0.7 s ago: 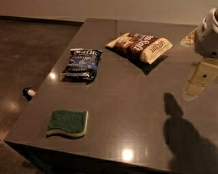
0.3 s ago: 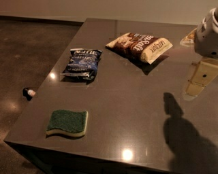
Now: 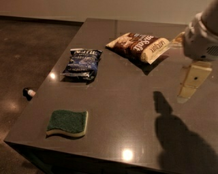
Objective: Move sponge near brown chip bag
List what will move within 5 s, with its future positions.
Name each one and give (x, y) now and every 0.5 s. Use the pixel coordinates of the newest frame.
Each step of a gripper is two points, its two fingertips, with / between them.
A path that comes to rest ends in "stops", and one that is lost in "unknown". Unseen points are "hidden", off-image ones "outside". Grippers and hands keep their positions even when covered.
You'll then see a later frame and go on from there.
green and yellow sponge: (67, 123) (67, 123) (67, 123) (67, 123) (67, 123) (67, 123) (67, 121) (73, 114) (88, 98) (103, 82) (118, 68)
robot gripper: (181, 102)/(169, 46) (162, 113)/(144, 58) (138, 125)/(119, 71) (114, 136)/(98, 82) (98, 143)/(87, 90) (85, 147)/(80, 100) (81, 138)/(79, 106) (85, 125)/(84, 102) (98, 108)/(100, 88) (112, 92)/(115, 74) (125, 79)/(129, 62)

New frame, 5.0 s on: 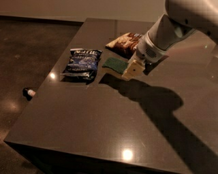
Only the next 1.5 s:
green and yellow sponge: (118, 68) (124, 65) (131, 63) (135, 61)
robot gripper: (125, 79)/(129, 62) (131, 76)/(135, 60) (136, 73)/(141, 58) (140, 71)/(145, 56)

